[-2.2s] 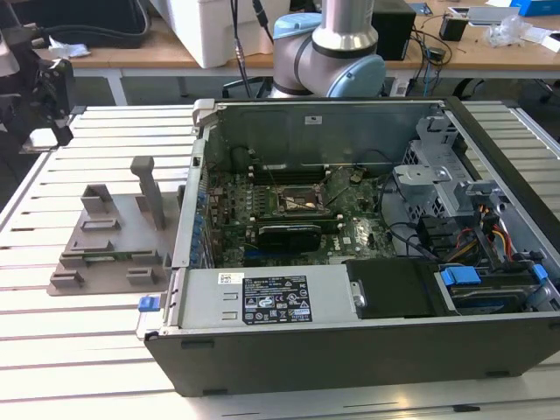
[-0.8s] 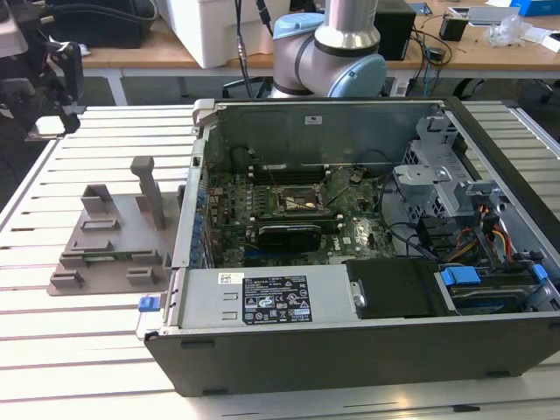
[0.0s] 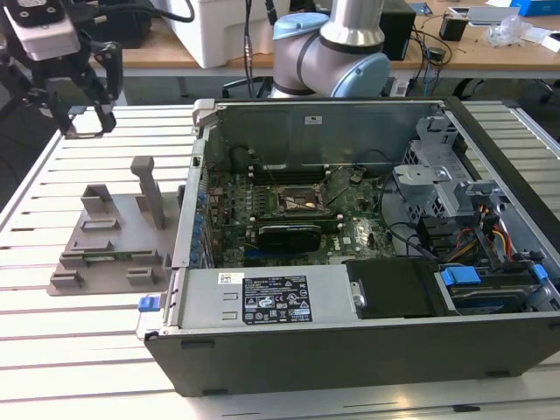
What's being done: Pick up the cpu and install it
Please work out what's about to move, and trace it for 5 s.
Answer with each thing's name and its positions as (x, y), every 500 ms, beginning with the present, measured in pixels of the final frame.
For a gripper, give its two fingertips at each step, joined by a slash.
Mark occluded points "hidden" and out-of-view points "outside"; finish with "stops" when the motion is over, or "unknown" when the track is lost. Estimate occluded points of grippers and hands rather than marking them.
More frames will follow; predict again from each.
square silver CPU chip: (86, 126) (107, 125) (126, 125) (152, 125) (190, 126) (217, 129) (241, 134) (256, 137) (271, 140) (280, 146) (291, 153)
gripper: (109, 129)/(73, 131) (130, 128)/(94, 130) (149, 128)/(114, 129) (173, 127)/(138, 129) (209, 128)/(175, 129) (236, 132)/(203, 134) (261, 137)/(230, 138) (276, 140)/(245, 141) (288, 142)/(258, 143) (296, 148)/(266, 149) (304, 154)/(276, 156)

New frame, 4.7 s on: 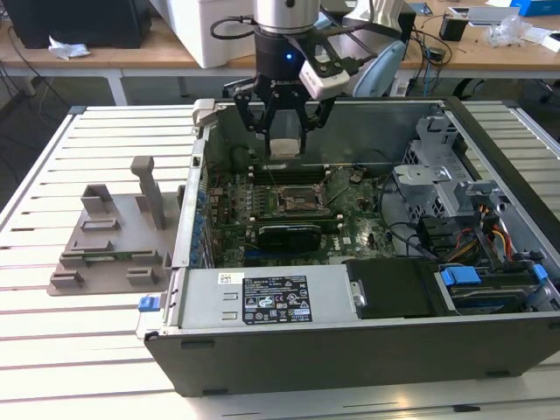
square silver CPU chip: (284, 149) (295, 157) (305, 165) (305, 167) (305, 170) (305, 173) stops
gripper: (299, 151)/(270, 152) (308, 157)/(280, 158) (317, 164)/(289, 166) (318, 172)/(291, 173) (318, 175)/(291, 177) stops

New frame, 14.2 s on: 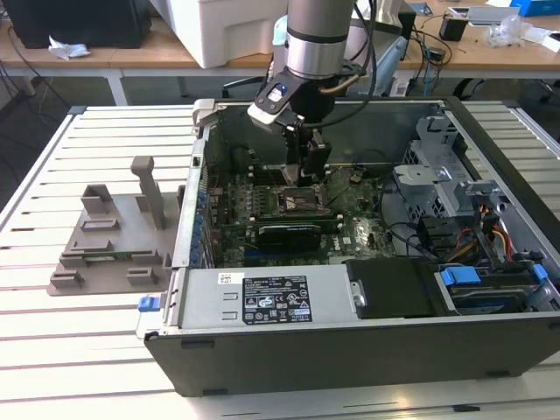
square silver CPU chip: (297, 174) (297, 176) (297, 178) (297, 179) (297, 181) (297, 185) (297, 187) (297, 188) (298, 190) stops
gripper: (301, 184)/(292, 167) (300, 184)/(293, 167) (298, 184)/(294, 166) (298, 184)/(295, 167) (299, 190)/(296, 173) (299, 194)/(296, 177) (298, 198)/(296, 181) (298, 198)/(295, 181) (298, 201)/(295, 184) (297, 204)/(295, 186) (297, 206)/(294, 189)

